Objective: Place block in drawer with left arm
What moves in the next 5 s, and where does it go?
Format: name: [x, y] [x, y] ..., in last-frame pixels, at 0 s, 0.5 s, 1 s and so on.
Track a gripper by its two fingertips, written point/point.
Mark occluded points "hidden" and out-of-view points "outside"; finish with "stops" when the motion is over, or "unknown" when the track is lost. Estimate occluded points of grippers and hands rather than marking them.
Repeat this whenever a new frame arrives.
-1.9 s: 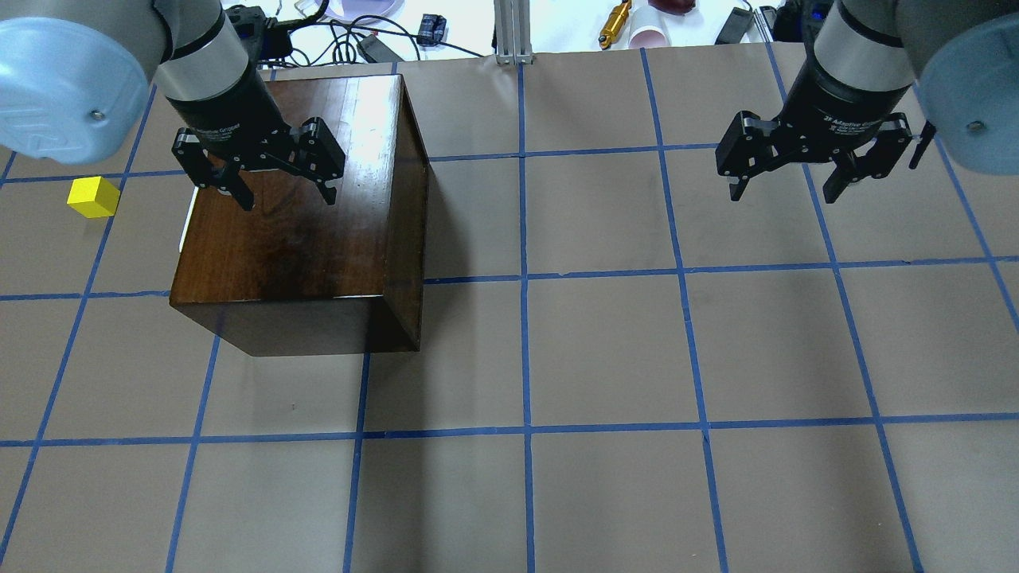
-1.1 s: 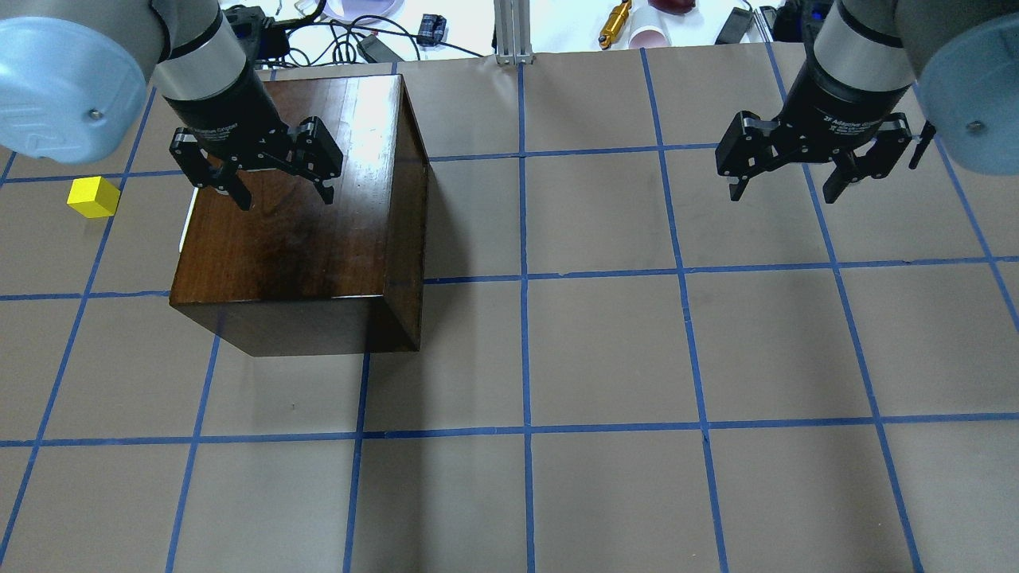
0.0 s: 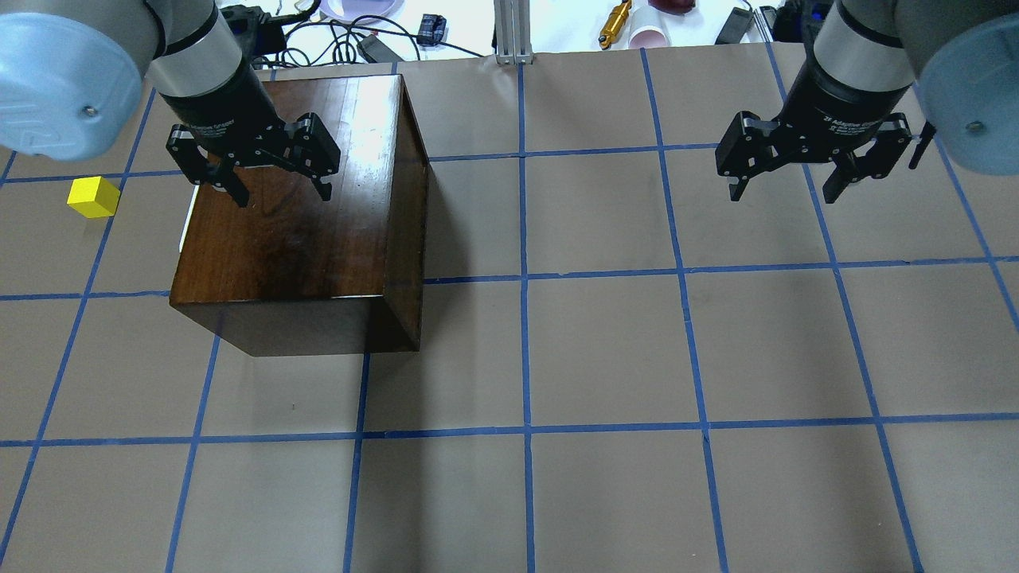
robot's left gripper: [250, 202]/[327, 196] [247, 198]/[324, 192] [232, 187]/[308, 178] [168, 178]/[241, 163] [94, 160]/[162, 147] [57, 181]/[115, 171] [88, 197]/[137, 188] [116, 204]/[160, 196] [143, 206]/[182, 197] [157, 209]/[195, 202] [163, 214]/[200, 206]

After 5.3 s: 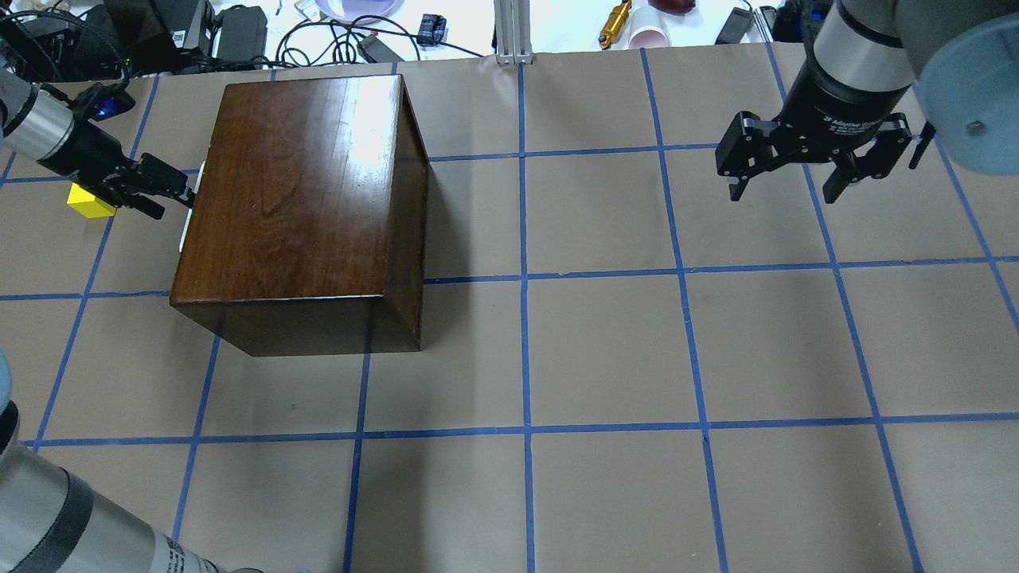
wooden drawer: [226, 207] [226, 207] [226, 207] [224, 207] [221, 207] [217, 208] [213, 209] [209, 209] [206, 209] [201, 210] [197, 210]
robot's left gripper: [166, 215]/[203, 208] [170, 216]/[206, 208] [172, 216]/[207, 208] [170, 213]/[206, 205] [165, 211]/[202, 205] [160, 211]/[198, 206] [155, 209]/[193, 205] [150, 205]/[189, 203] [146, 205]/[186, 204] [139, 201]/[179, 202] [136, 199]/[176, 201]

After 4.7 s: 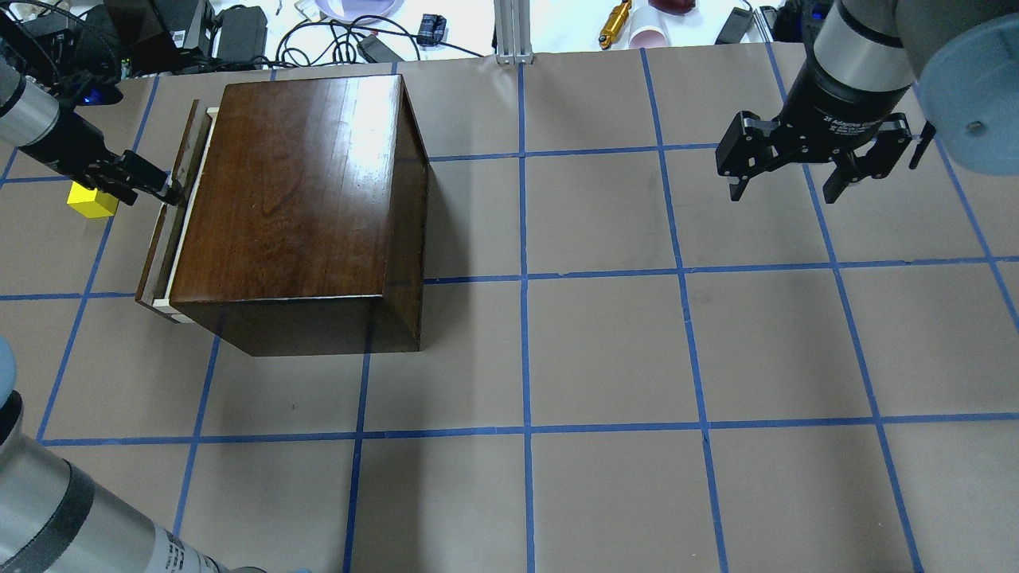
wooden drawer: [199, 210] [196, 210] [192, 211] [186, 212] [179, 212] [172, 213] [167, 214] [162, 214] stops
robot's left gripper: [138, 201]/[178, 202] [132, 197]/[172, 200] [128, 196]/[168, 200] [122, 192]/[161, 199] [116, 192]/[155, 200] [109, 190]/[149, 199] [104, 189]/[142, 200] [97, 186]/[134, 198] [92, 185]/[128, 198] [77, 178]/[116, 191] [36, 179]/[80, 189]

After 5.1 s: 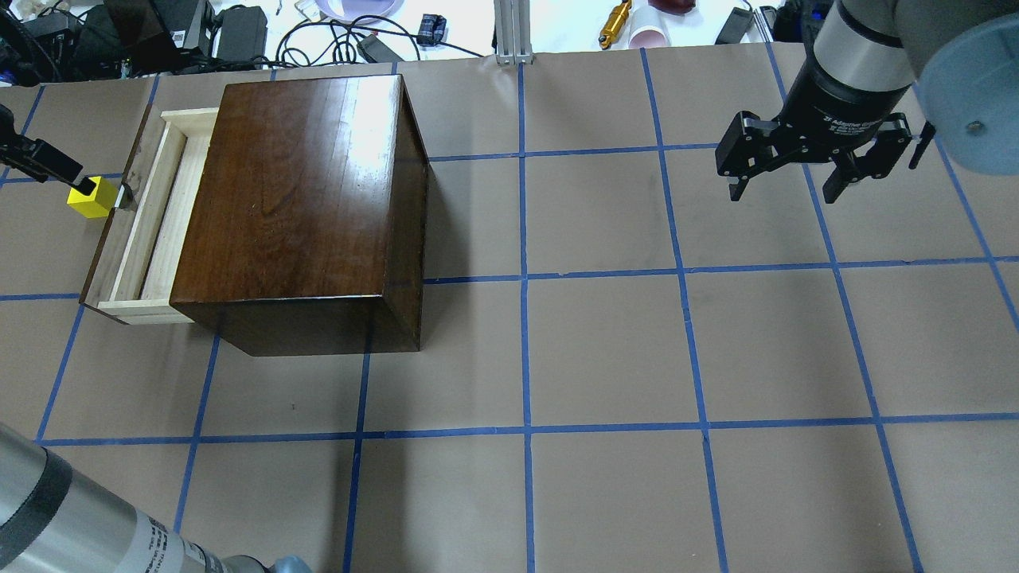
yellow block: [92, 197] [92, 197] [92, 197] [92, 197] [92, 197] [92, 197] [86, 186] [72, 162] [59, 138] [65, 121] [129, 136]
robot's left gripper: [23, 177]/[70, 186] [8, 175]/[60, 180] [13, 179]/[63, 182] [31, 183]/[79, 182] [50, 186]/[95, 182] [63, 193]/[106, 188] [77, 198]/[110, 194] [72, 180]/[98, 178] [49, 143]/[78, 140] [52, 121]/[84, 114] [119, 139]/[151, 133]

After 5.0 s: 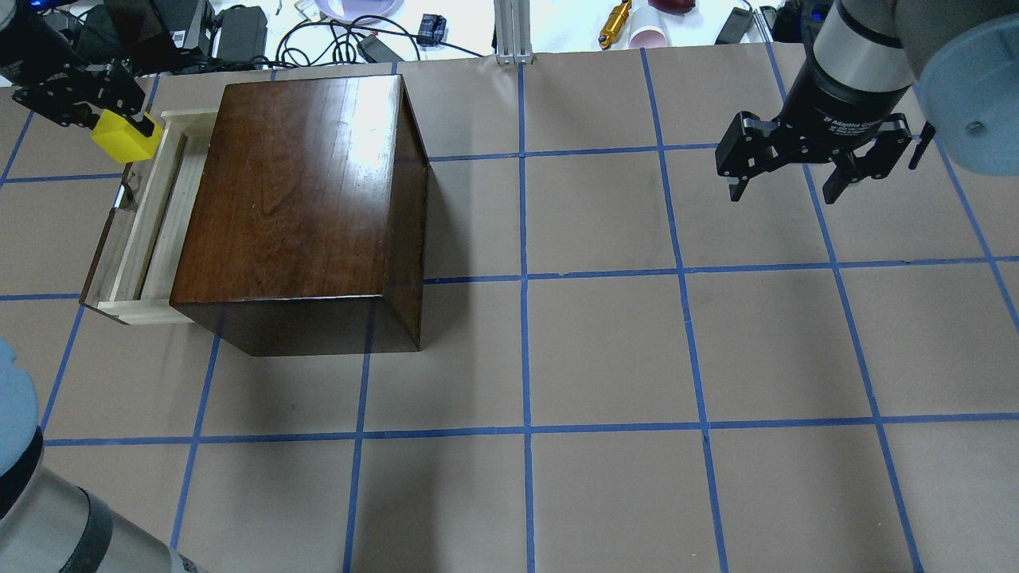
yellow block: [127, 135] [160, 167] [169, 184] [175, 194] [180, 201] stops
robot's left gripper: [118, 138]/[150, 132] [153, 170]/[183, 165] [167, 187]/[196, 182] [170, 194]/[200, 188] [146, 189]/[197, 179] [120, 176]/[177, 167] [137, 146]/[201, 141] [195, 147]/[264, 146] [241, 172]/[312, 176] [256, 204]/[329, 211] [255, 220]/[328, 227]

